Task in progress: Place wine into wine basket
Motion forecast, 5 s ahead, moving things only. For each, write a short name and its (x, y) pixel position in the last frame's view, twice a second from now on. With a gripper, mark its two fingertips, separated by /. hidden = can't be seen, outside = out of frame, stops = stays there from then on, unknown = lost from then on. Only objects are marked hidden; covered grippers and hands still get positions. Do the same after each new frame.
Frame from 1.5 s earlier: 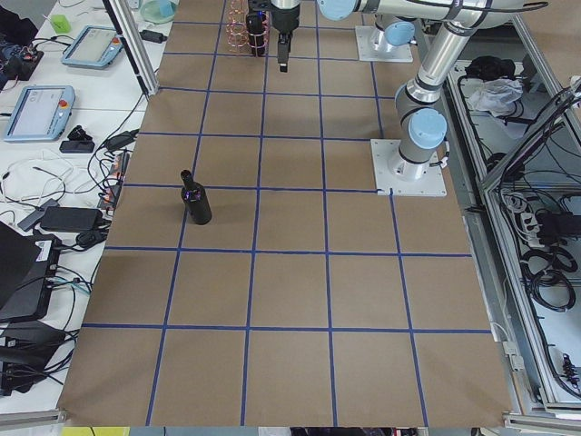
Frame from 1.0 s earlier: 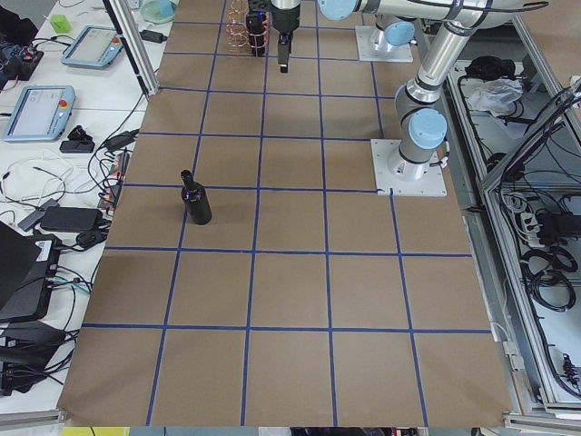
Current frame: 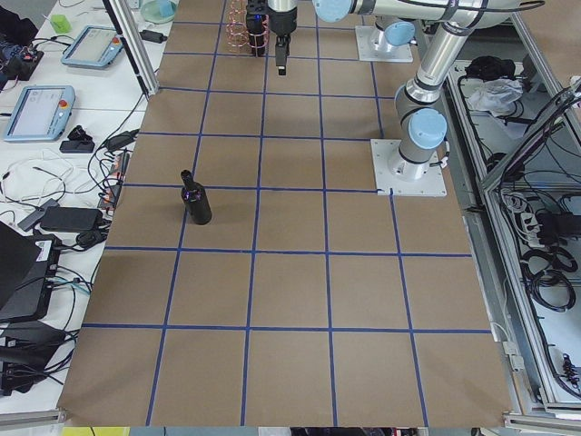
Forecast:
robot's left gripper: (283, 75)/(286, 57) (286, 77)/(289, 59) (283, 84)/(285, 66) (258, 117)/(264, 96) (225, 152)/(233, 129) (201, 179)/(210, 155) (188, 191)/(196, 167) (184, 193)/(192, 172) (182, 193)/(189, 172) (184, 192)/(189, 174) (189, 188)/(191, 180)

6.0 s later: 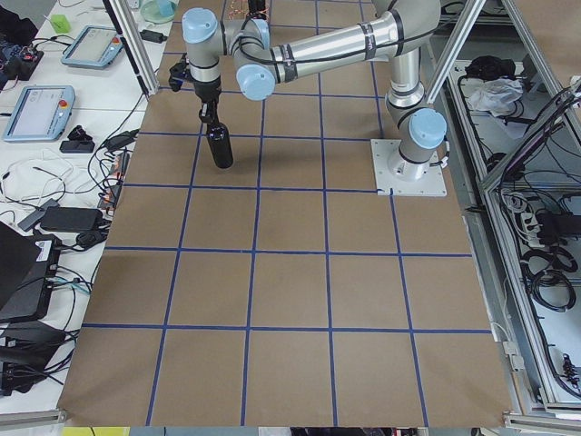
dark wine bottle: (219, 144) (237, 125) (255, 107) (270, 92) (273, 92) stops
robot's left gripper: (212, 127)/(214, 120) (241, 95)/(242, 89) (261, 81)/(262, 74) (268, 77)/(268, 71) (272, 78)/(272, 72) (272, 79)/(274, 68) (267, 71)/(269, 53) (255, 74)/(256, 56) (258, 90)/(257, 71) (270, 99)/(269, 80) (271, 101)/(271, 83)

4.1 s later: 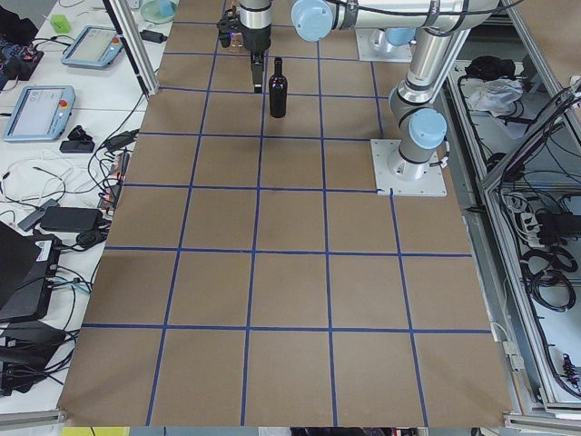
robot's left gripper: (259, 93)/(259, 74) (270, 99)/(270, 80) (271, 102)/(271, 83) (271, 104)/(272, 85) (272, 104)/(272, 85) (273, 105)/(273, 86) stops
robot's right gripper: outside outside outside outside (281, 6)/outside (281, 48)/(285, 36) (286, 68)/(290, 54) (282, 76)/(286, 62) (279, 75)/(282, 61) (278, 75)/(281, 63) (279, 76)/(280, 68)

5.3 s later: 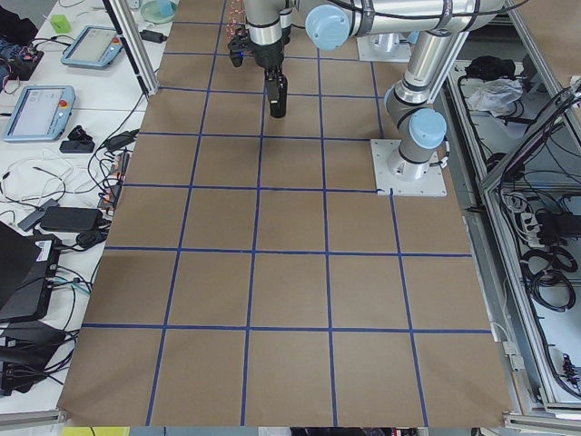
robot's left gripper: (276, 109)/(275, 89) (276, 109)/(275, 89) (276, 109)/(275, 89) (276, 108)/(275, 88) (275, 99)/(275, 79) (277, 84)/(276, 65) (283, 76)/(282, 58) stops
robot's right gripper: (279, 75)/(280, 69) (277, 65)/(278, 60) (280, 14)/(280, 9) outside outside outside outside outside outside stops

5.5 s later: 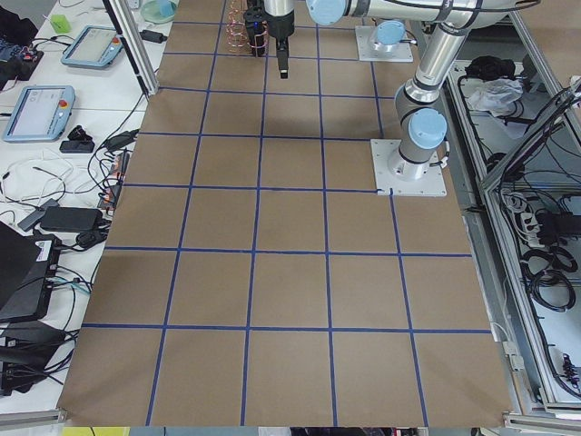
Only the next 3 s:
robot's right gripper: outside outside outside (255, 0)/outside outside outside outside

